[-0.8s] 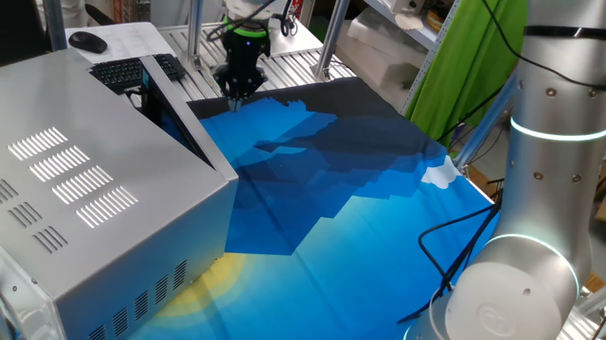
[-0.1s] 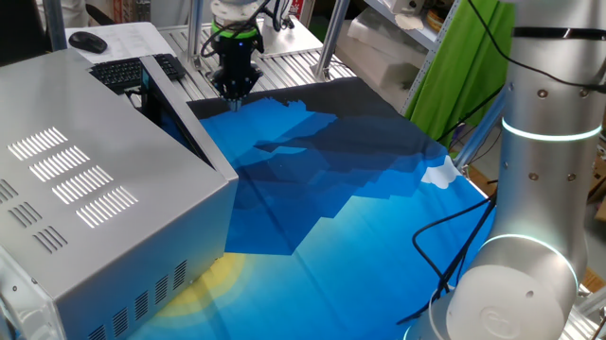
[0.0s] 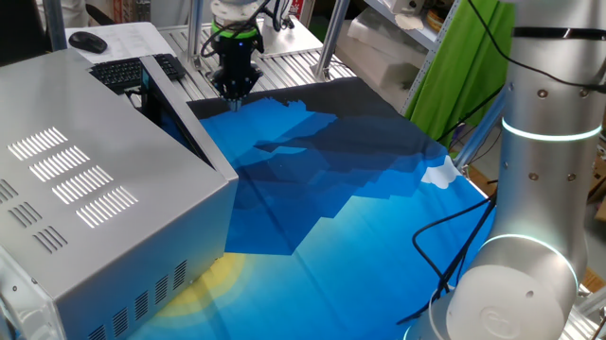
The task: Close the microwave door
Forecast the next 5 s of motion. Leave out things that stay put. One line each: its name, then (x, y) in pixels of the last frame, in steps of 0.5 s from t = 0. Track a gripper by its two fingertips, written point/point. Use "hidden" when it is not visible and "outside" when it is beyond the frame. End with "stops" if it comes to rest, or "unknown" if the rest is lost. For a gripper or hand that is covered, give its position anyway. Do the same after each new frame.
silver microwave door: (184, 144) (184, 144) (184, 144) (179, 144) (172, 145) (167, 146) (167, 146) (165, 147) (162, 148) stops
gripper: (233, 110)/(233, 110) (222, 114)/(222, 114) (203, 117)/(203, 117) (178, 116)/(178, 116) (165, 122)/(165, 122) (160, 123)/(160, 123) (160, 122)/(160, 122) (160, 121)/(160, 121) (161, 121)/(161, 121) (153, 123)/(153, 123) (144, 123)/(144, 123)

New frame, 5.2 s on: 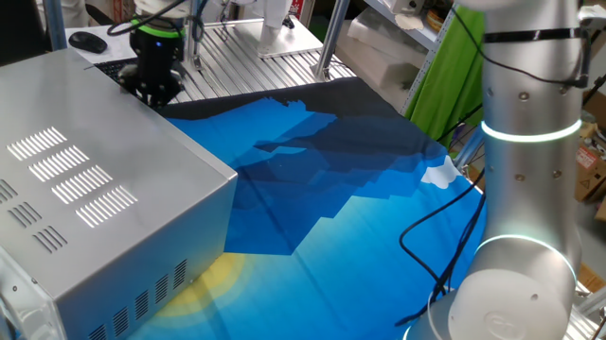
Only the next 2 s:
gripper: (144, 122)/(144, 122) (148, 108)/(148, 108) (174, 109)/(174, 109) (196, 118)/(196, 118) (202, 122)/(202, 122)

